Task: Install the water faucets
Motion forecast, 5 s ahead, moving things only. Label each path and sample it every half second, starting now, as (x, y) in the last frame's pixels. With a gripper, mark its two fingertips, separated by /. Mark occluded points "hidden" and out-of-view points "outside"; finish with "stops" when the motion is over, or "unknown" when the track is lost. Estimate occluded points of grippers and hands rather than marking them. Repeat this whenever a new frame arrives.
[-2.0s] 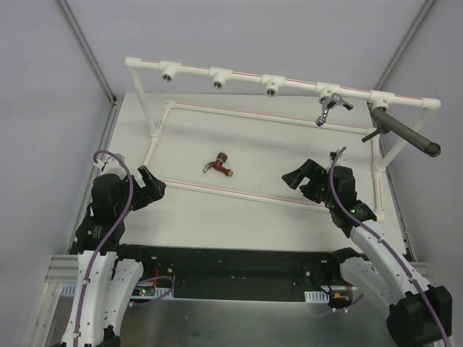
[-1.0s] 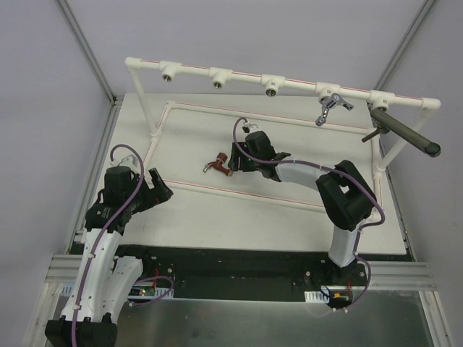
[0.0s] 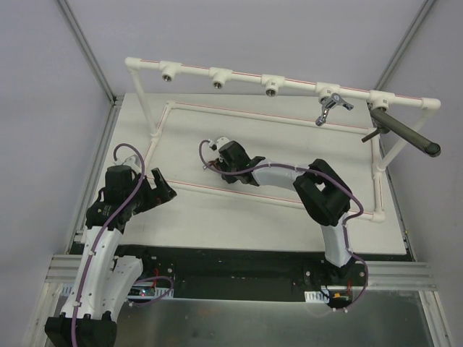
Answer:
brown water faucet: (218, 164) (211, 163) (211, 170) (210, 167) (207, 162) (196, 157) (180, 133) (166, 110) (156, 102) (155, 101) (148, 90)
robot's left gripper: (153, 201)/(175, 191) (168, 171)/(186, 160) (191, 168)/(205, 158) (202, 167)/(210, 160) (210, 164)/(214, 159) (201, 159)/(204, 155) (180, 134)/(181, 129) (168, 111)/(169, 106) (156, 103)/(159, 98) (156, 101)/(158, 97) (154, 85)/(157, 80)
robot's right gripper: (226, 175)/(228, 174) (222, 175)/(226, 171) (224, 184)/(227, 178) (222, 181)/(225, 175) (220, 177)/(224, 172) (223, 174)/(239, 155) (276, 111)/(302, 98) (284, 102)/(306, 85) (288, 84)/(313, 66) (291, 85)/(313, 69) (285, 88)/(292, 80)

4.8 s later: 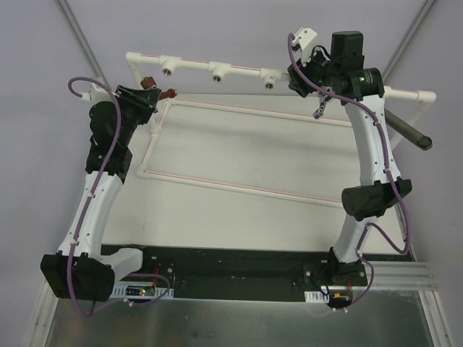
brown water faucet: (154, 93) (137, 84) (122, 80) (139, 81) (144, 78) (146, 76) (149, 75) (155, 76) (155, 77) (151, 75) (150, 74)
white pipe frame with fittings: (279, 131) (275, 137) (277, 141) stops
robot's left gripper: (155, 93)/(157, 89) (144, 77)/(146, 72) (123, 80)/(123, 75) (143, 82)/(142, 77) (144, 77)/(142, 72) (147, 75)/(145, 70) (151, 75)/(149, 69) (157, 75)/(155, 70) (161, 76)/(159, 71) (152, 76)/(149, 70) (153, 76)/(151, 70)
robot's right gripper: (291, 84)/(302, 72) (280, 93)/(290, 84) (282, 93)/(294, 84) (281, 92)/(294, 84) (281, 91)/(294, 83) (281, 90)/(294, 82) (281, 90)/(294, 82) (281, 89)/(294, 81) (279, 91)/(292, 82) stops

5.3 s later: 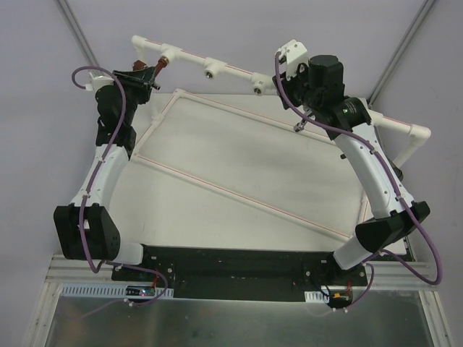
brown water faucet: (150, 72) (153, 70) (157, 74) (156, 78) (153, 84) (149, 90) (149, 90) (150, 90) (152, 91) (154, 88) (154, 87)
white pipe frame with fittings: (279, 140) (279, 140) (281, 142) (279, 144) (277, 146) (273, 150) (273, 150) (273, 149) (274, 148) (276, 146) (278, 145)
robot's left gripper: (155, 73)/(155, 68) (156, 71)/(160, 69) (157, 74)/(163, 77) (155, 79)/(166, 89) (147, 89)/(174, 106) (130, 105)/(149, 92) (144, 116)/(138, 90) (147, 103)/(137, 78) (150, 92)/(146, 84) (151, 89)/(150, 84) (153, 85)/(159, 86)
robot's right gripper: (278, 92)/(291, 83) (279, 91)/(291, 82) (280, 93)/(291, 85) (281, 93)/(289, 88) (280, 97)/(285, 93) (278, 95)/(281, 93) (276, 93)/(277, 92) (276, 92)/(276, 92) (277, 90)/(277, 90) stops

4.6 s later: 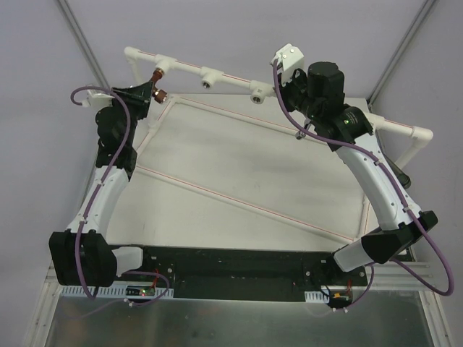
brown water faucet: (154, 87) (154, 87) (153, 86) (153, 86) (153, 86) (153, 86) (153, 84) (152, 80) (158, 79) stops
robot's left gripper: (151, 88)/(152, 83) (154, 86)/(160, 89) (150, 85)/(174, 106) (127, 90)/(154, 85) (126, 107)/(122, 81) (150, 103)/(142, 77) (156, 83)/(153, 76) (157, 83)/(157, 79) (157, 82)/(163, 85) (148, 86)/(172, 106) (119, 93)/(143, 86)
robot's right gripper: (278, 89)/(278, 89) (280, 88)/(280, 88) (279, 89)/(279, 89) (280, 89)/(280, 89) (280, 89)/(280, 89) (280, 89)/(280, 89) (280, 88)/(280, 88) (280, 87)/(280, 87) (280, 88)/(280, 88) (279, 110)/(279, 110) (279, 110)/(279, 110)

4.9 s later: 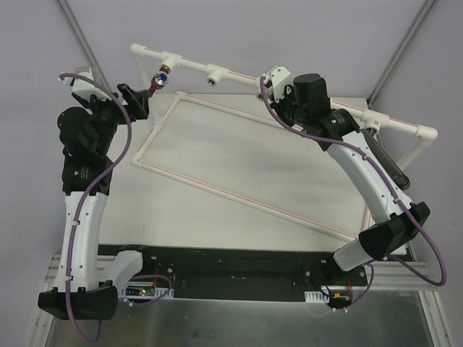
brown water faucet: (159, 80) (159, 80) (160, 80) (160, 83) (158, 86) (156, 90) stops
robot's left gripper: (118, 92)/(146, 89) (147, 104)/(144, 81) (160, 95)/(151, 72) (167, 81)/(163, 71) (160, 88)/(165, 83) (155, 88)/(165, 91) (151, 89)/(175, 107) (122, 97)/(135, 77) (151, 108)/(146, 83) (163, 96)/(158, 82) (162, 97)/(165, 89)
robot's right gripper: (279, 110)/(279, 110) (279, 111)/(279, 111) (278, 112)/(278, 112) (279, 114)/(279, 114) (279, 106)/(290, 97) (282, 104)/(302, 88) (283, 103)/(295, 92) stops

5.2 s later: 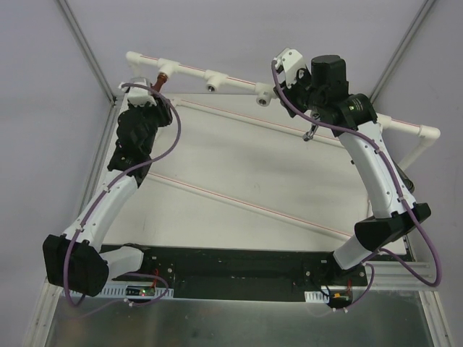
robot's left gripper: (159, 100)/(169, 100) (150, 100)/(179, 107) (119, 87)/(132, 71) (146, 78)/(150, 73) (160, 80)/(177, 91) (193, 100)/(206, 119) (142, 101)/(160, 91) (148, 101)/(157, 89) (160, 91)/(166, 92) (162, 91)/(180, 114) (121, 86)/(151, 83)

